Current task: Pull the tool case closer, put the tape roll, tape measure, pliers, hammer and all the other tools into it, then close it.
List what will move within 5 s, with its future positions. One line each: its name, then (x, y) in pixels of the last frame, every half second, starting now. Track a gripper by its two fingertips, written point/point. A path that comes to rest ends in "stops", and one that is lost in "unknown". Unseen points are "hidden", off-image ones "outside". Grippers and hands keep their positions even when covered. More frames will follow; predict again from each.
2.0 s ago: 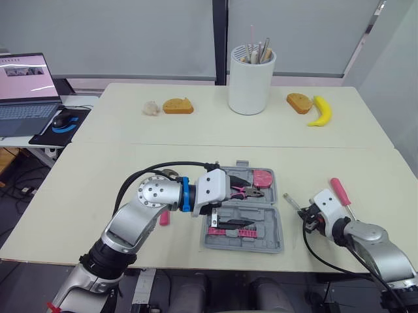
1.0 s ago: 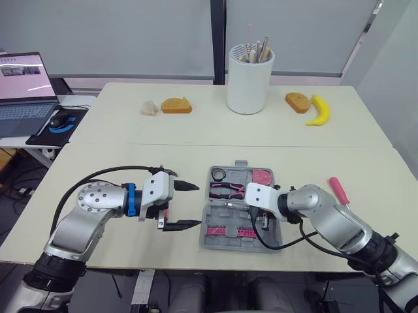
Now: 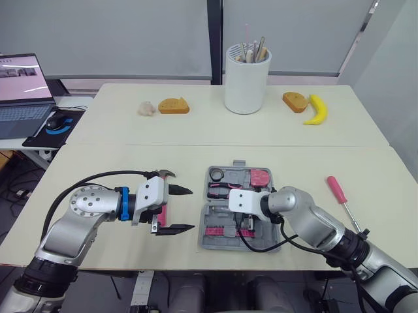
left gripper: (193, 192)/(195, 226) (194, 190)/(196, 224) (195, 189)/(197, 222) (196, 188)/(198, 221) (196, 188)/(198, 221) (174, 179)/(180, 209) (119, 174)/(132, 199) (93, 177)/(109, 198) (105, 191)/(122, 212) (118, 212)/(139, 229) (123, 207)/(147, 218)
right gripper: (235, 208)/(234, 213) (235, 208)/(234, 213) (234, 208)/(233, 213) (234, 207)/(233, 214) (236, 206)/(235, 215) (271, 189)/(269, 200) (346, 182)/(335, 201) (379, 182)/(363, 205) (342, 165)/(328, 191) (275, 143)/(266, 174) (261, 142)/(252, 175)

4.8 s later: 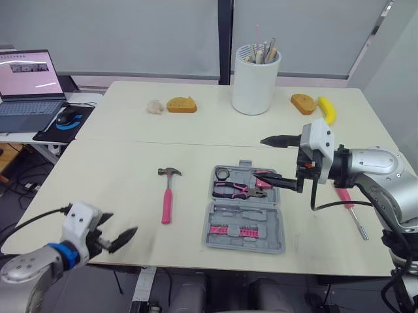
pink-handled hammer: (167, 196) (167, 196) (167, 196) (165, 196) (166, 197) (189, 199) (219, 214) (239, 222) (244, 220) stops
left gripper: (114, 213)/(138, 228) (137, 198)/(160, 205) (156, 185)/(178, 185) (164, 183)/(172, 183) (169, 185)/(175, 187) (206, 193)/(208, 198) (239, 211)/(240, 216) (258, 219)/(258, 224) (260, 217)/(260, 222) (255, 215)/(255, 219) (250, 214)/(250, 217)
right gripper: (260, 142)/(251, 174) (263, 143)/(254, 175) (267, 145)/(257, 176) (270, 146)/(259, 177) (273, 153)/(262, 183) (281, 167)/(271, 197) (294, 188)/(285, 217) (304, 200)/(293, 230) (306, 200)/(294, 230) (309, 199)/(296, 228) (311, 197)/(298, 226)

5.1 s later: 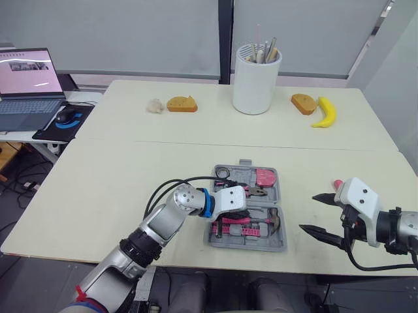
pink-handled screwdriver: (347, 205) (347, 205) (347, 205) (347, 205) (347, 205) (347, 205) (345, 204) (343, 203) (343, 203) (323, 202) (278, 217)
left gripper: (250, 213)/(249, 217) (245, 210)/(244, 214) (214, 185)/(216, 194) (122, 168)/(139, 187) (131, 167)/(147, 188) (222, 144)/(230, 177) (241, 151)/(248, 186) (257, 156)/(263, 194) (256, 156)/(263, 194) (236, 172)/(239, 211) (205, 197)/(201, 235)
right gripper: (312, 197)/(298, 226) (315, 195)/(301, 222) (339, 188)/(322, 211) (409, 186)/(386, 203) (403, 193)/(381, 209) (375, 191)/(354, 205) (363, 193)/(341, 203) (351, 195)/(331, 202) (344, 198)/(336, 200) (321, 196)/(316, 203) (273, 211)/(270, 221)

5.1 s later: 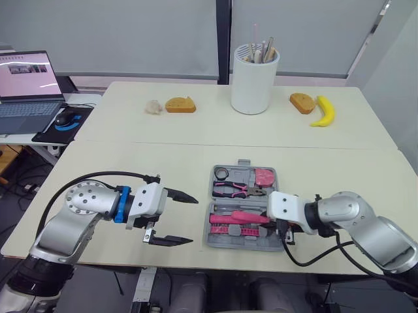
pink-handled screwdriver: (267, 221) (251, 236) (245, 239) (242, 239) (240, 240) (240, 241) (240, 241) (241, 241) (242, 241) (243, 242) (244, 244)
left gripper: (199, 202)/(193, 241) (192, 215)/(185, 255) (185, 220)/(178, 260) (179, 223)/(173, 262) (184, 219)/(179, 258) (186, 216)/(181, 254) (184, 207)/(182, 232) (183, 197)/(184, 211) (190, 196)/(191, 203) (202, 199)/(203, 203) (212, 203)/(212, 205)
right gripper: (262, 215)/(260, 225) (247, 231)/(246, 240) (241, 235)/(240, 244) (238, 235)/(236, 244) (236, 233)/(234, 245) (244, 236)/(243, 245) (264, 221)/(263, 227) (285, 206)/(283, 210) (288, 200)/(287, 203) (280, 201)/(280, 204) (274, 203)/(274, 206)

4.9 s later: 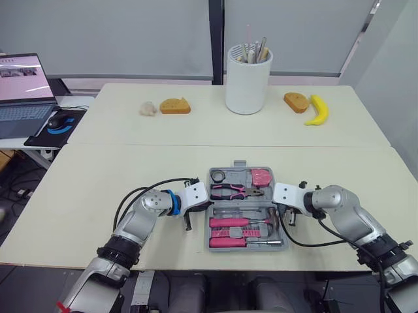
grey tool case: (244, 209) (244, 216) (244, 222) (244, 225) (244, 225) (244, 225) (244, 225) (240, 224) (239, 222) (238, 221) (244, 235)
clear tester screwdriver: (237, 211) (237, 218) (237, 224) (236, 226) (236, 226) (236, 226) (236, 226) (232, 226) (230, 225) (230, 225) hidden
pink-handled hammer: (244, 222) (244, 228) (244, 235) (244, 238) (244, 238) (244, 238) (244, 238) (240, 237) (239, 236) (238, 235) hidden
pink-handled screwdriver: (244, 243) (244, 250) (244, 258) (244, 261) (244, 261) (244, 261) (244, 261) (241, 261) (239, 260) (239, 260) hidden
black tape roll: (217, 176) (217, 181) (217, 185) (217, 187) (217, 187) (217, 187) (217, 187) (212, 189) (208, 185) (207, 185) hidden
pink tape measure: (261, 177) (262, 183) (262, 188) (263, 190) (263, 190) (263, 190) (261, 190) (256, 189) (254, 184) (257, 184) hidden
pink and black pliers: (236, 192) (236, 198) (236, 203) (236, 205) (236, 205) (236, 205) (236, 205) (232, 206) (228, 204) (228, 204) hidden
left gripper: (212, 202)/(212, 204) (212, 207)/(212, 210) (212, 213)/(212, 216) (217, 224)/(217, 226) (227, 237)/(227, 239) (236, 250)/(236, 253) (241, 251)/(240, 255) (240, 250)/(240, 253) (238, 249)/(237, 252) (227, 243)/(227, 246) (195, 240)/(194, 243)
right gripper: (274, 202)/(274, 205) (275, 207)/(275, 210) (275, 213)/(275, 216) (275, 210)/(274, 212) (274, 199)/(273, 201) (273, 189)/(273, 191) (263, 186)/(263, 188) (252, 183)/(252, 185) (251, 173)/(250, 175) (257, 165)/(256, 167) (278, 191)/(272, 201)

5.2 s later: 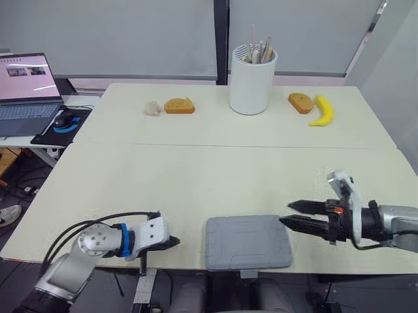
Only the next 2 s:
left gripper: (180, 239)/(180, 242) (197, 234)/(197, 237) (208, 233)/(207, 236) (206, 228)/(205, 231) (202, 220)/(202, 223)
right gripper: (287, 205)/(279, 219) (293, 222)/(288, 230) (290, 237)/(289, 240) (295, 234)/(293, 237) (300, 230)/(299, 233)

